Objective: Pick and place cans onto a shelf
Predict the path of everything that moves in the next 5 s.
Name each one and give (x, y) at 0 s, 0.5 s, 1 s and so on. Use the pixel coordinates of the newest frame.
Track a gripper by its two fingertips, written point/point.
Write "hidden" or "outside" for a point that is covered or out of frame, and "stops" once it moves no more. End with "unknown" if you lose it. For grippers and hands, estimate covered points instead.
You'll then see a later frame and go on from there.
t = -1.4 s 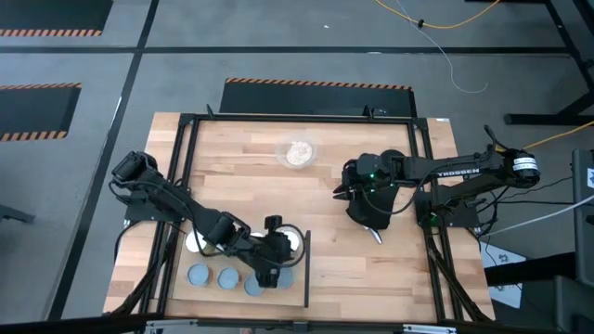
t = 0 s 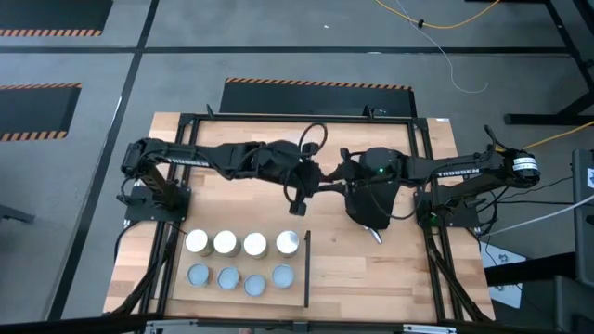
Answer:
robot's left gripper: (333, 184)/(332, 190) (334, 178)/(333, 185) (332, 183)/(331, 189) (333, 183)/(331, 189) (325, 176)/(324, 182) (269, 179)/(269, 186) (240, 183)/(239, 189) (228, 185)/(228, 190) (234, 188)/(233, 193) stops
robot's right gripper: (320, 187)/(319, 182) (316, 174)/(315, 168) (340, 168)/(339, 162) (380, 175)/(379, 169) (377, 185)/(376, 179) (376, 189)/(376, 183) (373, 191)/(372, 186) stops

